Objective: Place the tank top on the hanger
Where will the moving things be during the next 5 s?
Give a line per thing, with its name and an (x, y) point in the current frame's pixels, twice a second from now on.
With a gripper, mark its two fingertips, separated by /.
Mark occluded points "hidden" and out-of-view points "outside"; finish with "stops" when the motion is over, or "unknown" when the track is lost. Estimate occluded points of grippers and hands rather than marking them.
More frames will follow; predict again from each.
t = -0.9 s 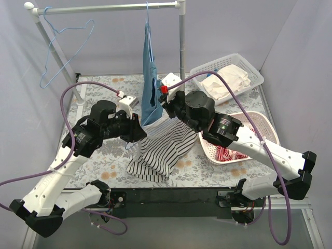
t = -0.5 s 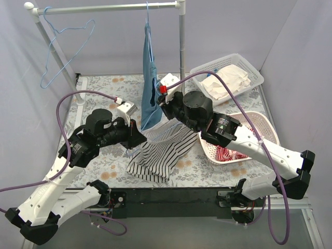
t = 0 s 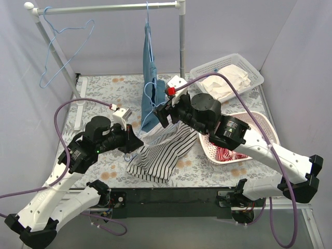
black-and-white striped tank top: (160, 150) (156, 147) (142, 145) (132, 135) (127, 106) (120, 83) (114, 90) (117, 83) (121, 83) stops
light blue wire hanger: (147, 124) (137, 126) (117, 124) (108, 104) (106, 64) (100, 44) (104, 46) (108, 43) (107, 42) (105, 45) (104, 46)
robot's left gripper: (143, 142)/(144, 143) (131, 148)/(132, 148) (112, 152)/(114, 152) (103, 133)/(104, 133) (102, 90)/(104, 89) (92, 69)/(94, 69) (97, 74)/(99, 74) (102, 62)/(103, 62) (103, 62)/(105, 61) (92, 66)/(113, 61) (116, 58)/(137, 60)
robot's right gripper: (153, 110)/(167, 96) (169, 112)/(185, 102) (177, 111)/(195, 103) (172, 115)/(188, 107) (165, 123)/(181, 112) (163, 124)/(178, 114) (161, 133)/(175, 122) (167, 153)/(178, 142) (173, 163)/(183, 152) (177, 164)/(187, 153) (182, 158)/(194, 147)

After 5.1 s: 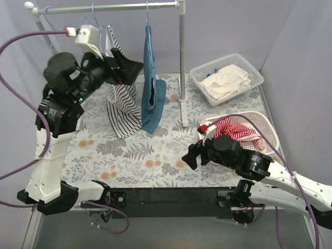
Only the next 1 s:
robot's left gripper: (122, 61)/(143, 63) (162, 147)/(180, 154) (155, 153)/(173, 155)
robot's right gripper: (182, 157)/(195, 147) (192, 156)/(208, 150) (196, 154)/(213, 150)

